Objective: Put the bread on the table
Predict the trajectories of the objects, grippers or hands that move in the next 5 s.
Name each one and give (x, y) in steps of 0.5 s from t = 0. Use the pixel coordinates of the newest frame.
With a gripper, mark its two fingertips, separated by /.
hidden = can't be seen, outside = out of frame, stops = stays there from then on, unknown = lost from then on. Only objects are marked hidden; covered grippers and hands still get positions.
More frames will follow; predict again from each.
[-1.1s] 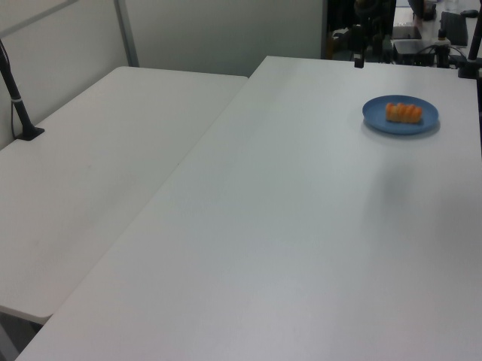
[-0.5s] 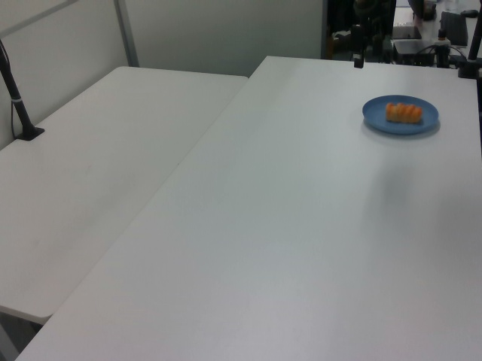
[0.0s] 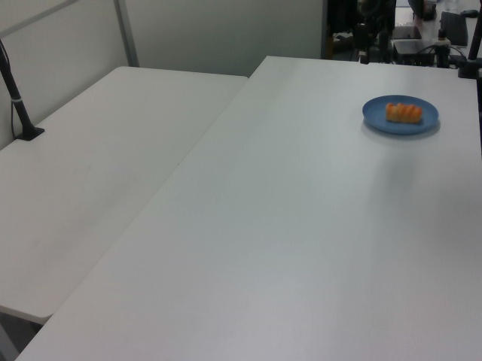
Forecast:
golden bread roll: (404, 114) (404, 114) (404, 114) (404, 114) (404, 107) (398, 97) (387, 86) (380, 100) (363, 177) (355, 265) (362, 292)
gripper: (383, 50)/(366, 64) (399, 66)/(386, 81) (408, 94)/(399, 109) (402, 112)/(397, 121) (399, 114)/(398, 117) (401, 93)/(400, 95) (381, 89)/(381, 91) (374, 104)/(373, 107) (356, 185)/(354, 188) (348, 272)/(346, 277) (359, 295)/(355, 303)

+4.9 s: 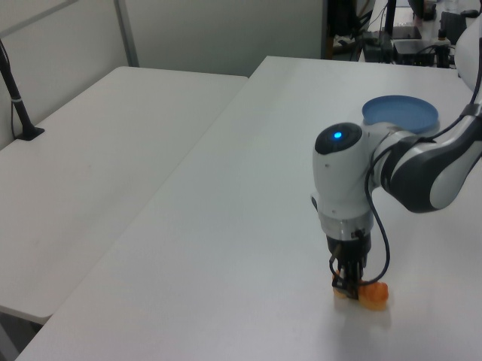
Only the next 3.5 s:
gripper: (356, 290)/(353, 297) (364, 290)/(353, 313) (365, 282)/(348, 315) (365, 281)/(348, 314) (358, 255)/(339, 287) (352, 198)/(335, 227) (357, 99)/(341, 117) (375, 69)/(359, 84)

